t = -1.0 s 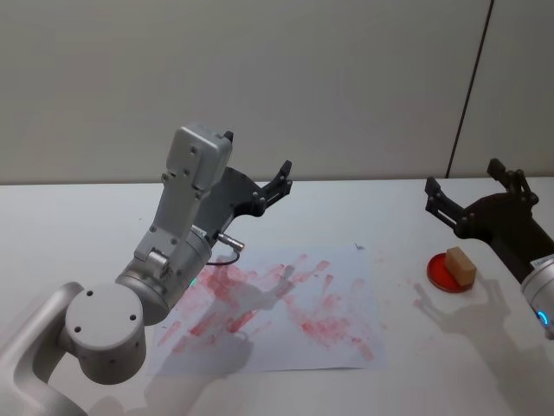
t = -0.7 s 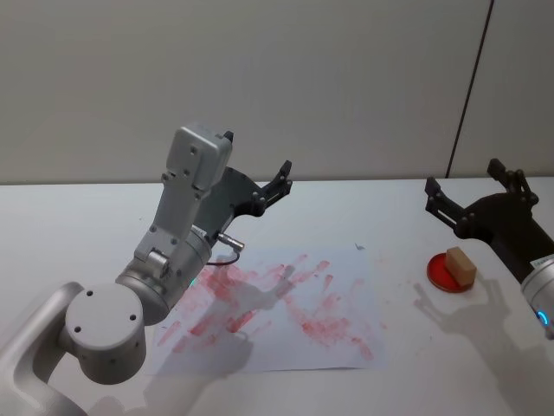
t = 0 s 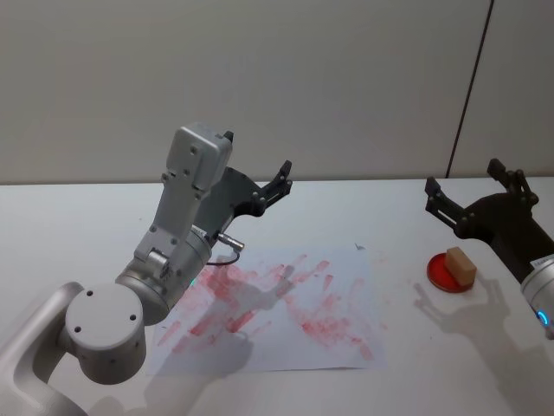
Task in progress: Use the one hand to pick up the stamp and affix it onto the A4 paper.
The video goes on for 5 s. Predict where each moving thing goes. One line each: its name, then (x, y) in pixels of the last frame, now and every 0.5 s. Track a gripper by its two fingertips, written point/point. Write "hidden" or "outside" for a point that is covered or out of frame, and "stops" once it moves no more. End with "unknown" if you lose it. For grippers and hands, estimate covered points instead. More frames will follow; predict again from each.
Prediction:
wooden block stamp: (461, 268) (461, 268) (461, 268) (461, 268) (461, 268) (458, 264) (450, 253) (442, 243) (396, 250) (349, 258) (338, 265)
robot's right gripper: (430, 186)/(488, 168) (449, 193)/(508, 178) (479, 235)/(539, 223) (457, 255)/(512, 240) (438, 267)/(489, 249) (439, 267)/(474, 254) (449, 264)/(461, 260) (430, 239)/(442, 235) (373, 222)/(384, 217) (333, 252)/(343, 245) (321, 278)/(330, 271)

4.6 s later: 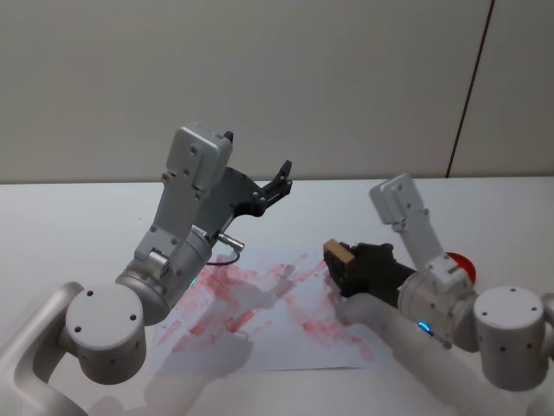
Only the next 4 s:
wooden block stamp: (339, 259) (338, 267) (337, 274) (337, 246) (384, 206) (438, 216) (466, 243) (459, 253) (452, 262)
robot's right gripper: (328, 259)/(338, 252) (322, 282)/(331, 275) (329, 287)/(338, 281) (321, 248)/(331, 242) (367, 191)/(378, 186) (439, 215)/(451, 211) (457, 243)/(468, 239) (447, 259)/(458, 255) (431, 268)/(462, 255)

